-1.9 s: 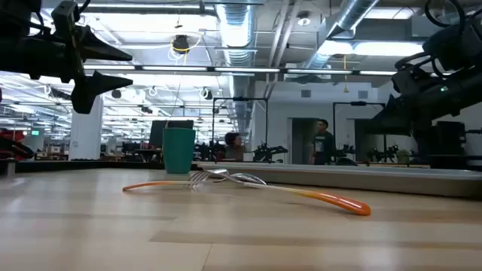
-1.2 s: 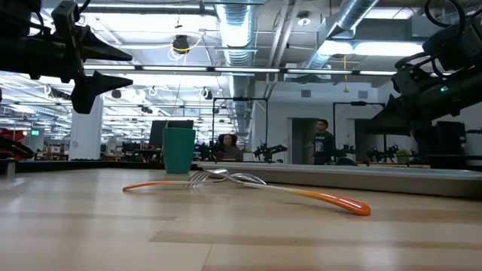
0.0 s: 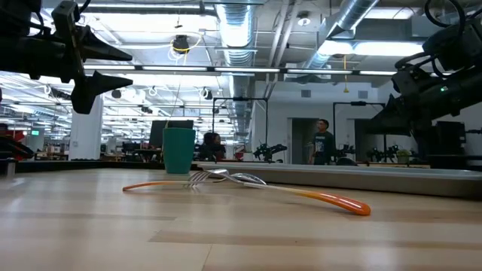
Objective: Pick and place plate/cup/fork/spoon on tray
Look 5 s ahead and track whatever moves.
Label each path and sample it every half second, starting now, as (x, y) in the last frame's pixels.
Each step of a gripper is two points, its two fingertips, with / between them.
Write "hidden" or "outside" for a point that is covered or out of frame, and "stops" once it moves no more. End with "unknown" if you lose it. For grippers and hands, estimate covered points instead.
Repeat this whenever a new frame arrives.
teal cup: (178, 151) (178, 151) (178, 151) (178, 151) (178, 151) (178, 151) (178, 151) (180, 151) (181, 151) (183, 151) (197, 139)
robot's left gripper: (133, 81)/(132, 60) (132, 82)/(132, 60) (132, 84)/(134, 62) (130, 86)/(134, 65) (131, 79)/(133, 57) (138, 24)/(139, 0) (155, 74)/(174, 65) (168, 117)/(186, 113) (164, 135)/(181, 134) (171, 134)/(172, 134) (181, 129)/(181, 129)
robot's right gripper: (362, 127)/(364, 130) (362, 127)/(364, 130) (361, 123)/(364, 130) (361, 123)/(364, 131) (353, 86)/(354, 94) (362, 13)/(362, 22) (398, 19)/(400, 41) (403, 31)/(407, 52) (403, 31)/(408, 52) (400, 35)/(405, 54) (400, 35)/(405, 54)

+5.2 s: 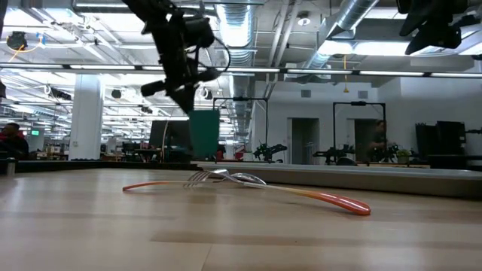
teal cup: (204, 133) (245, 124) (280, 123) (288, 145) (288, 149) stops
robot's left gripper: (193, 116)/(193, 116) (236, 92)/(236, 92) (268, 111)/(268, 111) (271, 136)/(271, 136) (273, 135)/(274, 135) (273, 132)/(283, 129) (278, 108)/(290, 101) (280, 114)/(280, 114) (281, 132)/(281, 132) (277, 129)/(277, 129) (277, 126)/(277, 126)
robot's right gripper: (400, 35)/(405, 54) (400, 35)/(405, 54) (400, 35)/(405, 54) (399, 36)/(404, 55) (395, 41)/(402, 58) (395, 42)/(401, 59) (393, 43)/(400, 59) (392, 45)/(399, 60) (391, 45)/(398, 61) (389, 49)/(397, 64) (390, 49)/(397, 64)

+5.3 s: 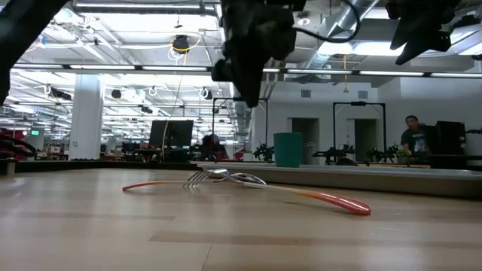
fork with orange handle: (276, 189) (276, 189) (276, 189) (276, 189) (276, 189) (269, 182) (263, 175) (304, 71) (354, 3) hidden hidden
robot's left gripper: (252, 107)/(252, 107) (219, 95)/(231, 93) (195, 80)/(230, 75) (204, 122)/(244, 112) (214, 189)/(251, 176) (225, 203)/(235, 199) (235, 191)/(236, 191) (292, 79)/(292, 79) outside outside outside
robot's right gripper: (390, 49)/(396, 64) (390, 50)/(396, 64) (383, 61)/(391, 74) (379, 61)/(382, 77) (388, 56)/(386, 73) (387, 54)/(385, 72) (381, 51)/(380, 69) outside/(352, 25) outside outside outside

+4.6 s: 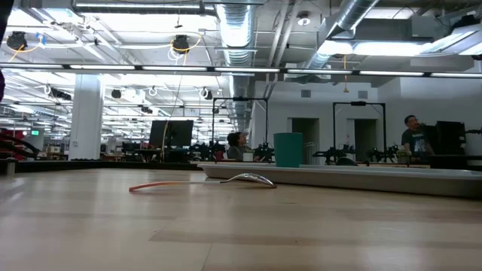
fork with orange handle: hidden hidden hidden hidden (360, 2) (333, 15) (310, 26) (302, 31) (302, 30) (301, 30) (299, 34)
robot's left gripper: outside outside outside outside outside (297, 8)/outside (263, 38)/(279, 20) (246, 30)/(267, 15) (260, 23)/(276, 10) (266, 17)/(273, 10) (269, 15)/(270, 14)
robot's right gripper: outside outside outside outside (384, 34)/(384, 34) (368, 45)/(368, 45) (355, 54)/(355, 54) (346, 52)/(346, 51) (341, 53)/(341, 52) stops

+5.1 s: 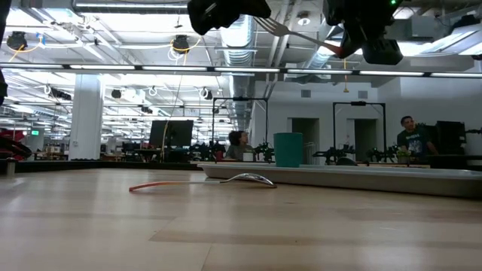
fork with orange handle: (299, 35) (297, 33) (298, 32) (299, 30) (300, 27) (302, 24) (299, 35) (266, 53) (254, 73) (274, 98) (294, 123)
robot's left gripper: (269, 16)/(269, 15) (265, 25)/(273, 17) (266, 26)/(275, 17) (268, 22)/(271, 19) (271, 17)/(271, 17) (272, 17)/(272, 17) (267, 30)/(267, 30) (244, 57)/(244, 57) (239, 73)/(239, 73) (277, 105)/(277, 104) (282, 121)/(282, 121)
robot's right gripper: (339, 55)/(339, 54) (339, 54)/(338, 53) (337, 54)/(336, 53) (336, 54)/(336, 53) (336, 54)/(336, 53) (338, 59)/(335, 52) (339, 64)/(334, 46) (347, 73)/(342, 57) (397, 80)/(390, 73) (444, 70)/(435, 67) (450, 67)/(441, 64)

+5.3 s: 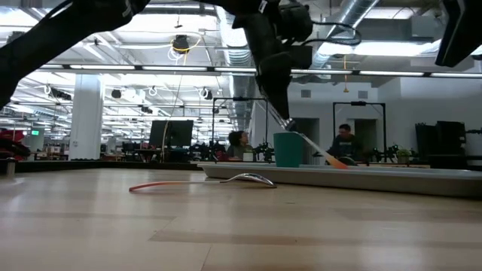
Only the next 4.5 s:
fork with orange handle: (306, 139) (317, 145) (328, 151) (339, 157) (338, 167) (337, 171) stops
robot's left gripper: (286, 119)/(286, 118) (302, 112)/(302, 112) (308, 124)/(308, 124) (305, 143)/(305, 143) (309, 127)/(308, 131) (249, 36)/(257, 27) outside stops
robot's right gripper: (448, 67)/(440, 64) (445, 65)/(437, 65) (444, 63)/(436, 64) (438, 62)/(431, 64) (402, 79)/(402, 74) (339, 98)/(324, 98) (322, 161)/(302, 160) (297, 151)/(281, 150) (305, 165)/(289, 164) (298, 164)/(294, 164)

